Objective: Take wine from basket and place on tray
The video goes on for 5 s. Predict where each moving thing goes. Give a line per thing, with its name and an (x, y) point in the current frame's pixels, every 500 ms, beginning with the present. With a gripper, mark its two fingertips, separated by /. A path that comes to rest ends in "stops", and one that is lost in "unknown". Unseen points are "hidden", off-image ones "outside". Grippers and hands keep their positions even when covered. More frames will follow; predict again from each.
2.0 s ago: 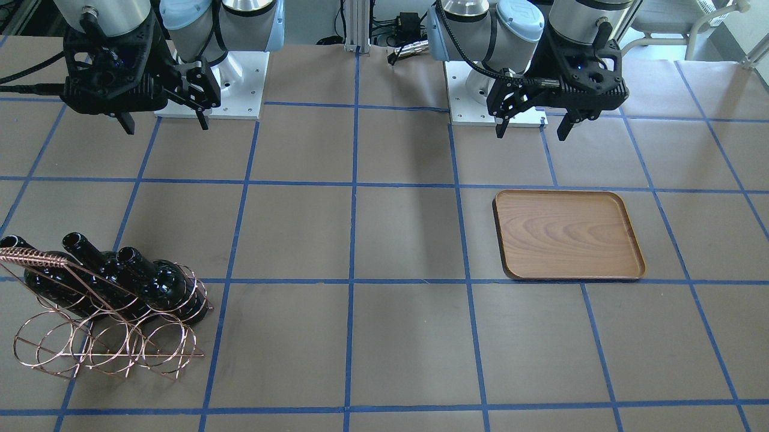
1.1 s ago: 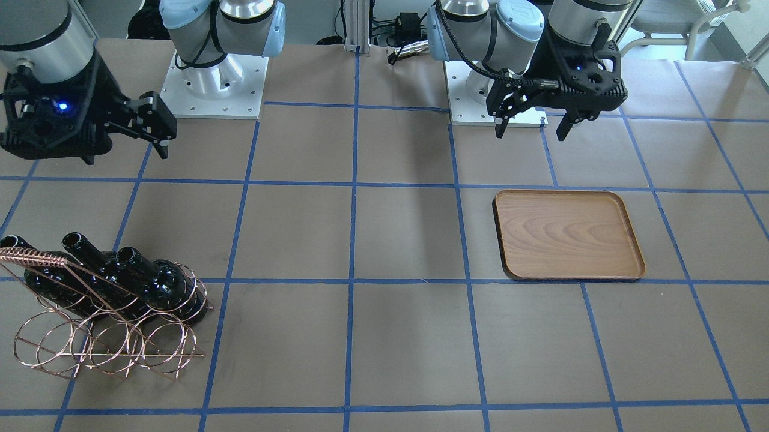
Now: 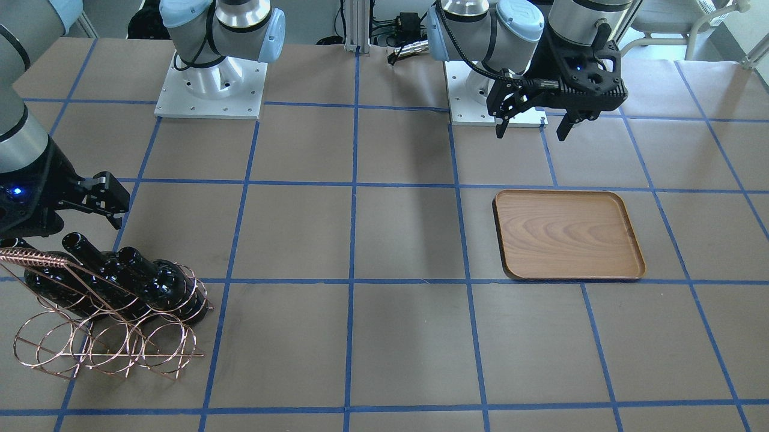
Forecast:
dark wine bottle: (111, 280) (111, 280) (111, 280) (111, 280) (105, 270) (88, 245) (88, 222) (188, 212) (287, 202) (380, 194) (387, 206)
robot's left gripper: (557, 138)/(501, 136) (557, 138)/(501, 136) (557, 138)/(501, 136) (557, 138)/(501, 136) (558, 138)/(502, 136) (558, 138)/(502, 136) (559, 137)/(503, 135) (568, 140)/(511, 140) (592, 140)/(536, 142) (621, 140)/(567, 146) (636, 139)/(582, 149)
robot's right gripper: (117, 225)/(50, 232) (120, 237)/(63, 244) (114, 248)/(57, 254) (109, 252)/(59, 259) (99, 256)/(76, 260) (85, 244)/(61, 247) (48, 167)/(18, 169) (167, 114)/(141, 113) (326, 127)/(304, 126) (392, 163)/(373, 162) (406, 180)/(388, 180)

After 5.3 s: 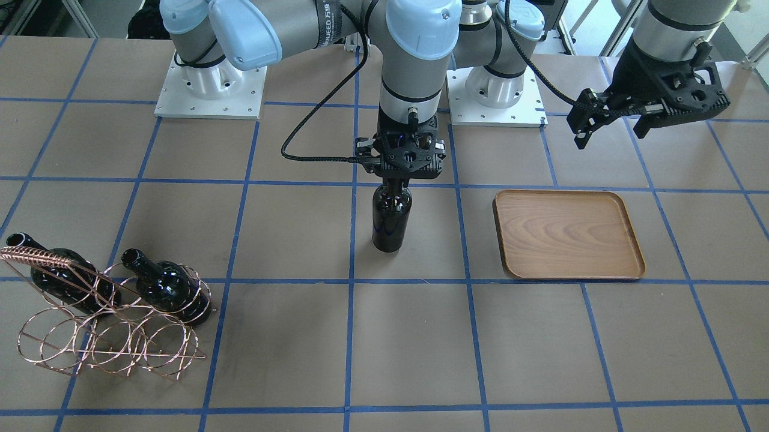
robot's left gripper: (635, 136)/(581, 146) (633, 137)/(579, 147) (629, 139)/(575, 148) (609, 145)/(555, 151) (550, 148)/(496, 150) (495, 153)/(441, 152) (440, 171)/(387, 165) (412, 183)/(362, 175) (406, 187)/(364, 180) (405, 186)/(367, 180) (395, 186)/(378, 183)
robot's right gripper: (403, 183)/(385, 182) (397, 186)/(380, 185) (416, 193)/(378, 193) (408, 179)/(351, 182) (314, 167)/(250, 174) (250, 173)/(181, 180) (211, 165)/(140, 171) (212, 166)/(143, 172) (212, 168)/(144, 173) (213, 168)/(146, 173) (216, 173)/(151, 178)

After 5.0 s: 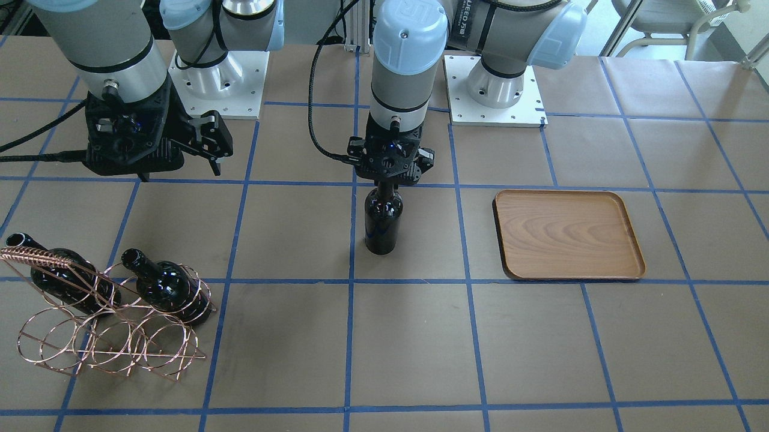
dark wine bottle: (382, 217) (393, 217) (470, 219) (541, 219) (570, 213) (599, 207) (596, 207) (593, 208) stops
robot's left gripper: (395, 186)/(378, 183) (402, 183)/(385, 181) (463, 179)/(444, 177) (580, 177)/(560, 177) (626, 170)/(608, 170) (635, 172)/(619, 171) (632, 177)/(617, 176) (630, 182)/(615, 181) (639, 180)/(614, 178) (665, 169)/(617, 169) (639, 158)/(588, 166)
robot's right gripper: (216, 173)/(151, 178) (215, 170)/(150, 175) (217, 169)/(152, 174) (218, 170)/(154, 175) (216, 168)/(152, 173) (214, 157)/(149, 162) (214, 157)/(147, 162) (215, 158)/(149, 163) (214, 154)/(147, 159) (210, 150)/(143, 154) (215, 147)/(148, 153)

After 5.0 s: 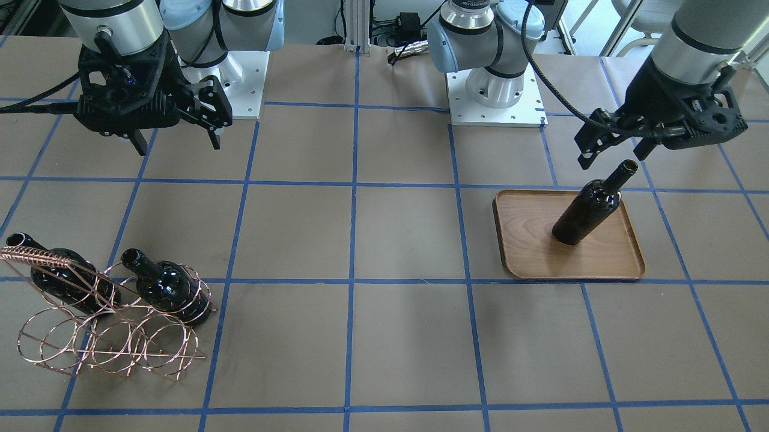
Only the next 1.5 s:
robot's left gripper: (636, 157)/(585, 165) (580, 153)/(524, 156) (559, 142)/(502, 140) (554, 136)/(499, 133)

